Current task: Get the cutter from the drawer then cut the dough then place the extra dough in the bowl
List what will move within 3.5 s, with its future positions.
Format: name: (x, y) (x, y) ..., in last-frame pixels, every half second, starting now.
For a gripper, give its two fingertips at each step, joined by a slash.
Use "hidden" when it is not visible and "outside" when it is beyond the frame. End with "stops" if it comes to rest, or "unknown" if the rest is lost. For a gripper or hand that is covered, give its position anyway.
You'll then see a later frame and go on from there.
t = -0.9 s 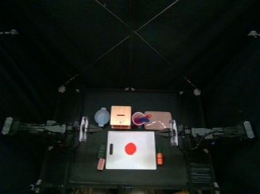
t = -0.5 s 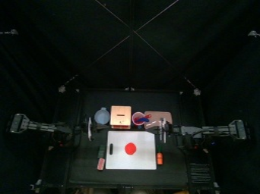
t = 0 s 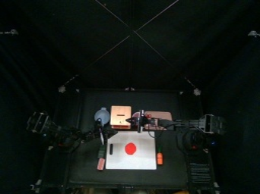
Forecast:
wooden drawer with red front: (121, 119) (121, 119) (121, 119) (121, 119) (121, 119) (121, 122) (120, 126) (120, 128)
left gripper: (117, 132)/(117, 132) (121, 130)/(120, 129) (121, 131)/(120, 129) (121, 131)/(120, 128) (121, 130)/(120, 129) (122, 132)/(121, 131) (123, 137)/(121, 136) (123, 138)/(121, 137)
right gripper: (126, 120)/(126, 121) (116, 115)/(116, 116) stops

